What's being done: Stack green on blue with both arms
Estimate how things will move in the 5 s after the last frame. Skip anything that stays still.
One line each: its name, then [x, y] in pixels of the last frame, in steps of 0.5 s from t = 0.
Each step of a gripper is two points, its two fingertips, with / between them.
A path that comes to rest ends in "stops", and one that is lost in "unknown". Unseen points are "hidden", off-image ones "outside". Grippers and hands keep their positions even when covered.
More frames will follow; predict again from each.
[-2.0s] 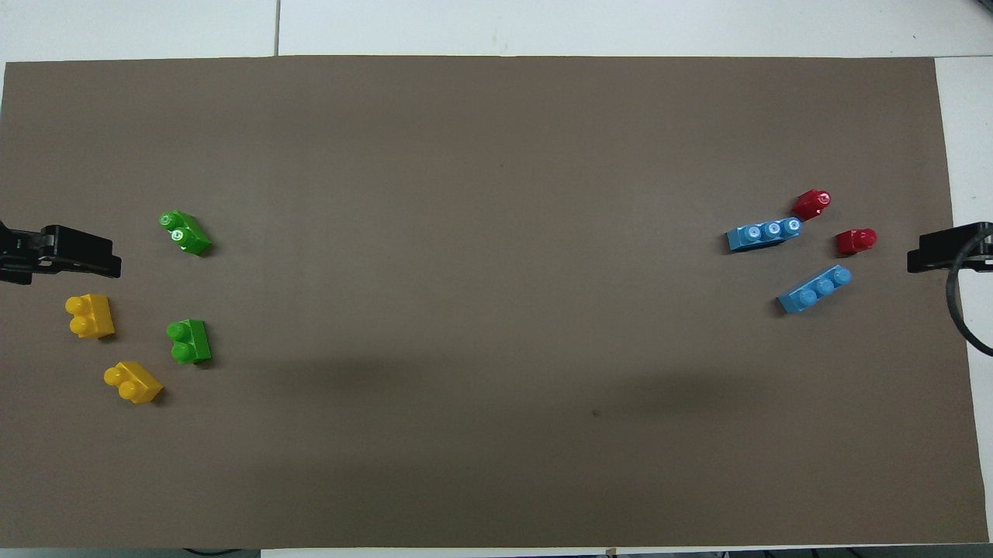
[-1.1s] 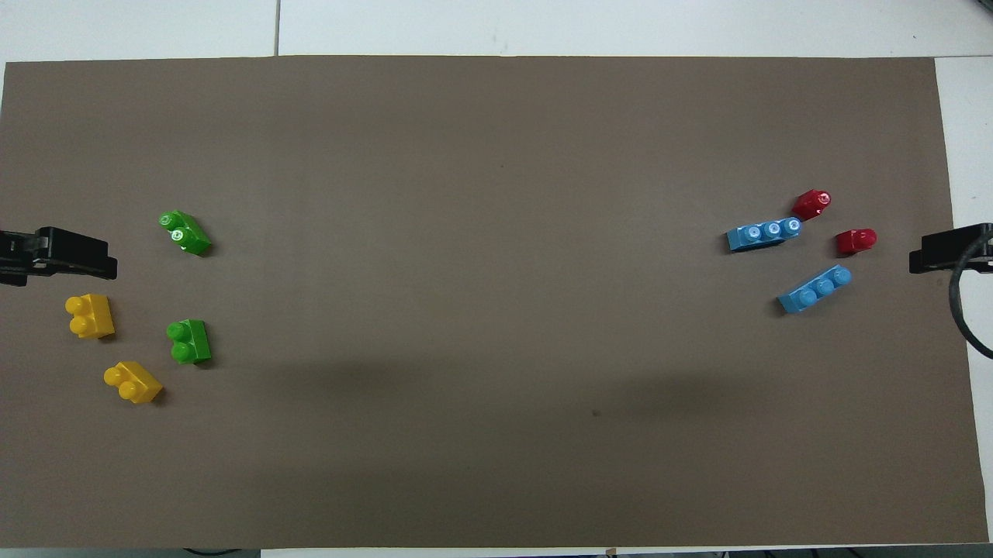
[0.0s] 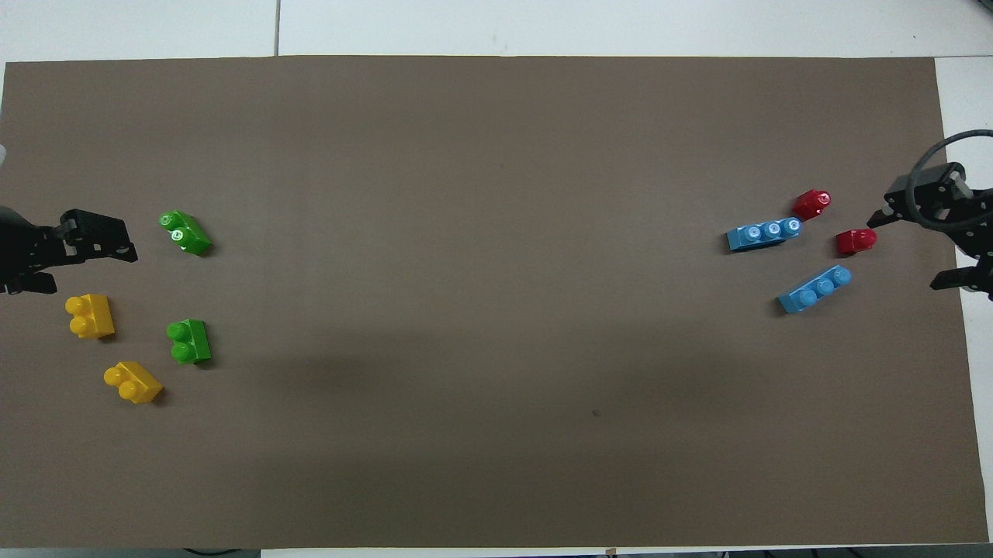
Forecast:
robot's left gripper: [126, 251]/[50, 282] [132, 239]/[68, 281] [156, 225]/[102, 264] [169, 219]/[120, 257] [181, 205]/[137, 242] [181, 195]/[141, 234] [188, 200]/[150, 239] [192, 204]/[159, 240] [191, 199]/[159, 236] [190, 198]/[158, 234] [183, 209]/[170, 224]
robot's right gripper: [935, 277]/[875, 220] [883, 258]/[851, 200] [849, 229]/[833, 171] [836, 229]/[823, 174] [819, 243]/[802, 191] [806, 240]/[792, 190] [796, 252]/[781, 204] [790, 253]/[777, 205] [793, 251]/[780, 208] [798, 247]/[788, 215] [788, 245]/[780, 214]

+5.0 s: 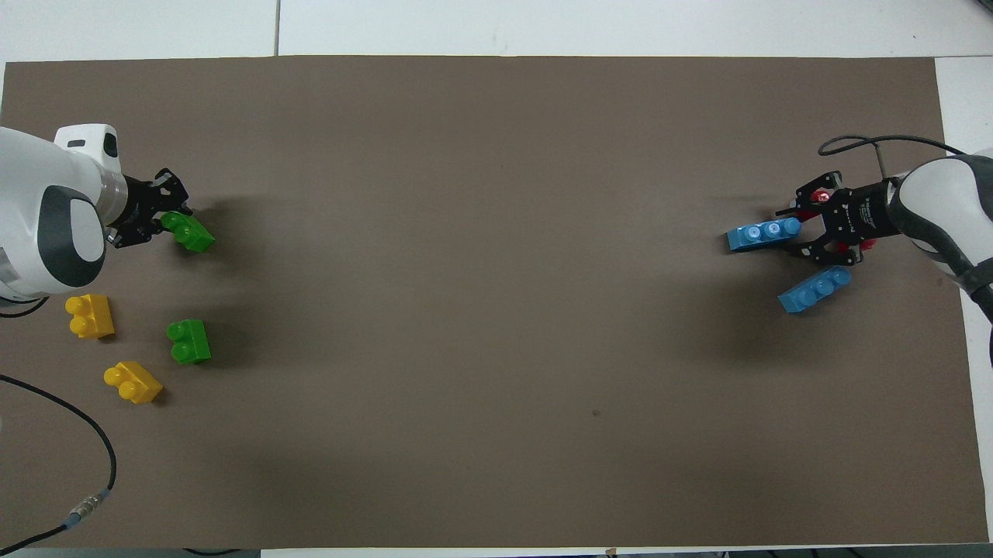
green toy brick: [188, 231] [187, 231] [177, 225] [200, 215] [289, 221] [394, 245] [456, 269] [484, 277] hidden hidden hidden
long blue toy brick: [763, 234] [760, 237] [713, 199] [600, 205] [557, 232] [535, 256] [532, 273] stops
robot's left gripper: [183, 209]/[170, 224] [184, 209]/[171, 223] [174, 205]/[161, 220] [193, 195]/[183, 215] [269, 203]/[266, 227] [375, 234]/[377, 259] [434, 259]/[437, 283] [465, 268]/[467, 291] [488, 270]/[490, 292] [495, 260]/[497, 281] [495, 262]/[497, 283]
robot's right gripper: [789, 246]/[780, 213] [782, 241]/[777, 222] [736, 205]/[731, 185] [621, 214]/[616, 191] [571, 246]/[571, 225] [556, 269]/[556, 248] [554, 284]/[553, 264] stops

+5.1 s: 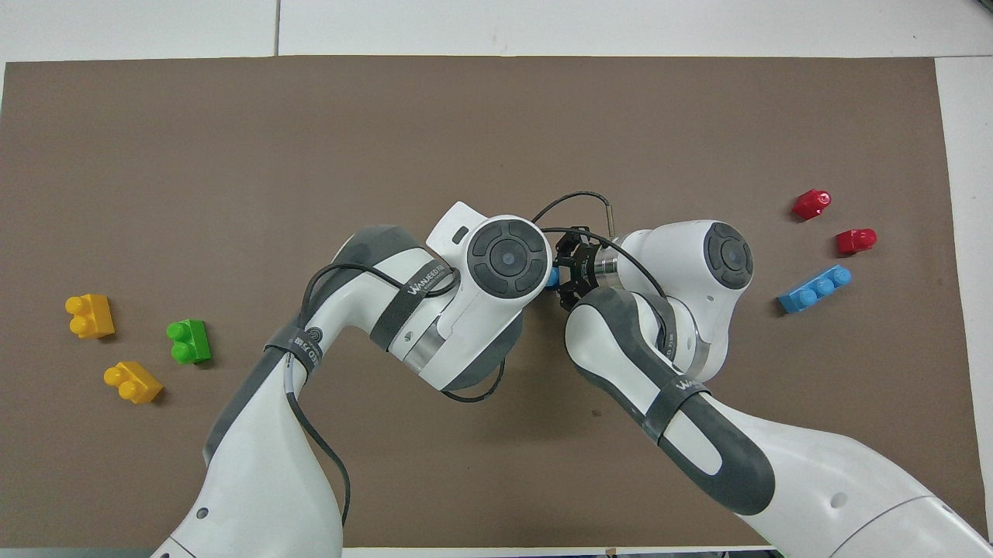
robot's left gripper: [495, 262]/[497, 283] [498, 265]/[500, 286] [495, 255]/[498, 289] [495, 243]/[499, 300] [480, 228]/[472, 285] [432, 203]/[417, 260] [387, 188]/[362, 243] [338, 179]/[305, 231] [252, 184]/[204, 230] [176, 210]/[108, 236] [142, 245]/[63, 253]
robot's right gripper: [551, 285]/[550, 265] [552, 284]/[550, 265] [552, 284]/[550, 264] [556, 291]/[553, 257] [567, 289]/[565, 245] [615, 274]/[613, 230] [625, 262]/[621, 216] [693, 235]/[665, 190] [767, 202]/[710, 174] [837, 203]/[763, 194] [894, 235]/[813, 228]

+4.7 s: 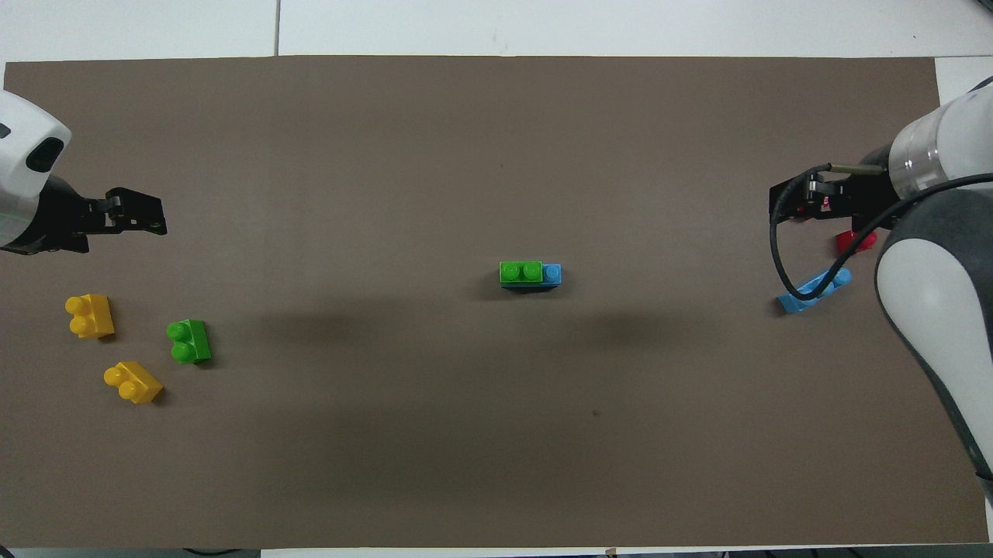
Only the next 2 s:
robot's left gripper: [157, 224]/[84, 242] [134, 255]/[52, 260] stops
robot's right gripper: [852, 221]/[775, 213] [932, 246]/[847, 239] [983, 257]/[893, 249] stops

